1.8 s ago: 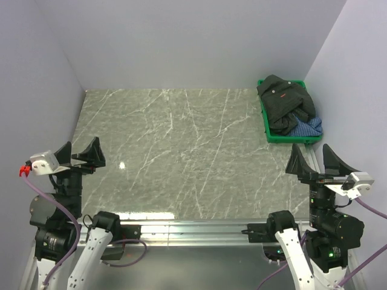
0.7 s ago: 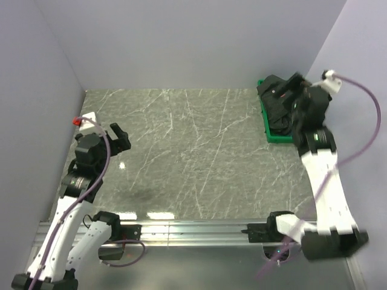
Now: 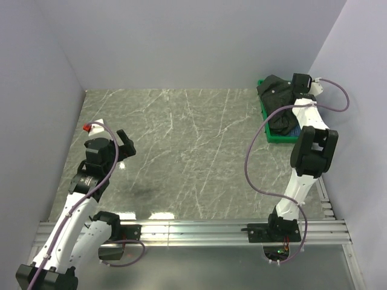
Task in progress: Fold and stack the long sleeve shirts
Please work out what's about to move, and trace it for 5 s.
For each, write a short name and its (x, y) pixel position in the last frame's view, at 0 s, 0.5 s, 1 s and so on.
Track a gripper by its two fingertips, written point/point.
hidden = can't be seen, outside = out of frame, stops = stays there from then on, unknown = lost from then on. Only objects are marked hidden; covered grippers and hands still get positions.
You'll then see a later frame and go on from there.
dark pinstriped long sleeve shirt: (285, 104) (256, 91) (227, 78) (211, 102) (204, 126) (197, 151) (163, 162) (145, 165) (148, 163) (159, 154) (169, 146)
robot's left gripper: (111, 148)/(131, 142) (110, 147)/(131, 140) (105, 146)/(125, 138) (109, 147)/(129, 140) (131, 159)/(149, 152) (136, 171)/(149, 161) (120, 159)/(120, 159) (108, 150)/(108, 150) (106, 151)/(106, 151) (108, 132)/(108, 132) (113, 120)/(128, 109)
robot's right gripper: (284, 99)/(288, 105) (286, 69)/(286, 69) (235, 21)/(235, 21) (214, 112)/(222, 114) (241, 122)/(253, 128) (222, 139)/(232, 143) (173, 161)/(174, 161) (188, 140)/(197, 141) (185, 168)/(197, 168) (214, 157)/(214, 157) (226, 157)/(234, 159)

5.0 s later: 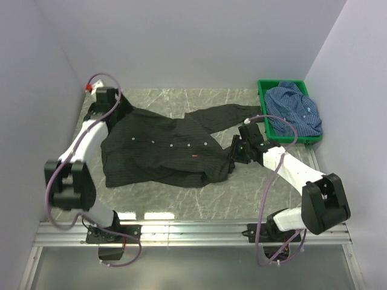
dark pinstriped long sleeve shirt: (169, 146) (169, 146) (169, 146) (169, 145) (168, 144) (166, 144) (123, 129) (108, 151) (126, 159) (151, 157) (151, 157)
robot's left gripper: (115, 117)/(129, 107) (106, 176)/(117, 160) (110, 179)/(116, 166) (110, 167)/(110, 167) (105, 156)/(105, 156) (99, 143)/(99, 143) (26, 88)/(26, 88) outside (80, 75)/(82, 74) (87, 92)/(101, 79) (103, 153)/(117, 141)
robot's right gripper: (227, 158)/(234, 160) (209, 166)/(221, 163) (210, 168)/(223, 165) (199, 184)/(210, 175) (197, 186)/(207, 175) (203, 177)/(203, 177) (187, 141)/(187, 141) (176, 152)/(176, 152) (195, 109)/(198, 107) (195, 134)/(207, 130) (182, 206)/(190, 192)

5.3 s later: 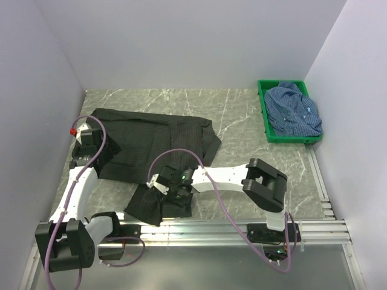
dark pinstriped long sleeve shirt: (151, 157) (151, 155) (150, 153) (155, 149) (155, 149) (155, 149) (156, 147) (158, 143) (160, 145) (160, 145) (163, 145)
robot's left gripper: (103, 160)/(117, 148) (102, 159)/(116, 147) (101, 158)/(115, 146) (105, 159)/(119, 148) (113, 163)/(126, 152) (114, 157)/(125, 146) (113, 158)/(124, 147) (113, 158)/(123, 146) stops
robot's right gripper: (180, 208)/(183, 199) (177, 162)/(177, 162) (203, 75)/(221, 69) (164, 169)/(176, 159) (163, 188)/(174, 179) (201, 160)/(213, 162) (205, 161)/(206, 161) (227, 122)/(231, 123) (185, 167)/(198, 165) (170, 195)/(181, 191) (186, 197)/(186, 197)

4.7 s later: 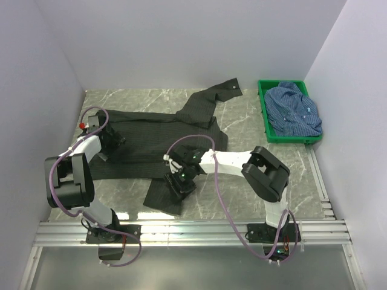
dark pinstriped long sleeve shirt: (160, 145) (165, 144) (169, 151) (171, 152) (173, 152) (172, 149) (171, 147) stops
robot's left gripper: (112, 156)/(123, 144) (112, 157)/(123, 145) (112, 157)/(123, 146) (117, 157)/(129, 146) (128, 154)/(139, 143) (117, 145)/(126, 133) (110, 144)/(123, 131) (130, 153)/(145, 143) (138, 159)/(151, 149) (136, 156)/(146, 143) (127, 158)/(138, 145)
robot's right gripper: (173, 203)/(181, 199) (198, 170)/(198, 170) (194, 174)/(195, 172) (204, 168)/(213, 165) (214, 156)/(222, 158) (203, 138)/(211, 140) (212, 139)/(224, 142) (216, 170)/(228, 174) (229, 169)/(229, 169) (257, 159)/(257, 159) (231, 188)/(236, 188)

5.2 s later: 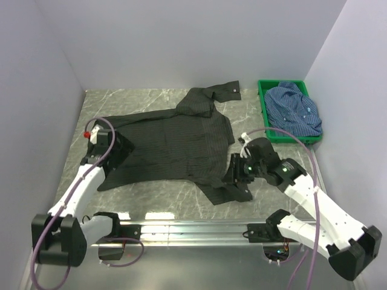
dark pinstriped long sleeve shirt: (171, 146) (171, 146) (171, 148) (172, 148) (173, 148) (173, 147) (174, 145) (174, 145) (174, 145) (175, 146) (179, 148)
robot's left gripper: (122, 159)/(134, 146) (114, 179)/(125, 164) (114, 180)/(125, 165) (112, 178)/(123, 163) (114, 174)/(124, 161) (114, 173)/(124, 159) (105, 171)/(115, 156) (109, 192)/(117, 175) (110, 186)/(114, 177) (111, 183)/(111, 182) (114, 180)/(114, 180)
robot's right gripper: (222, 180)/(228, 180) (214, 162)/(217, 162) (216, 203)/(218, 202) (209, 174)/(215, 172) (210, 166)/(215, 167) (221, 156)/(226, 159) (231, 160)/(239, 164) (224, 167)/(236, 173) (218, 168)/(226, 171) (226, 173)/(228, 174) (233, 176)/(235, 177)

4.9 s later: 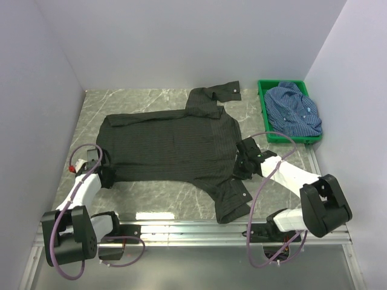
dark pinstriped long sleeve shirt: (179, 148) (179, 148) (179, 148) (179, 148) (179, 148) (179, 142) (177, 140) stops
robot's left gripper: (114, 180)/(114, 180) (115, 180)/(115, 180) (114, 179)/(114, 179) (112, 177)/(112, 177) (110, 175)/(110, 175) (103, 161)/(103, 161) (105, 156)/(105, 155) (102, 157)/(112, 144) (112, 147)/(129, 135) (133, 158)/(153, 155) (133, 156)/(153, 154)
robot's right gripper: (234, 177)/(234, 177) (224, 173)/(232, 176) (223, 177)/(231, 180) (226, 180)/(234, 183) (227, 184)/(227, 184) (224, 166)/(224, 166) (222, 153)/(222, 153) (217, 147)/(224, 148) (230, 164)/(242, 167) (233, 172)/(243, 178) (236, 176)/(239, 178)

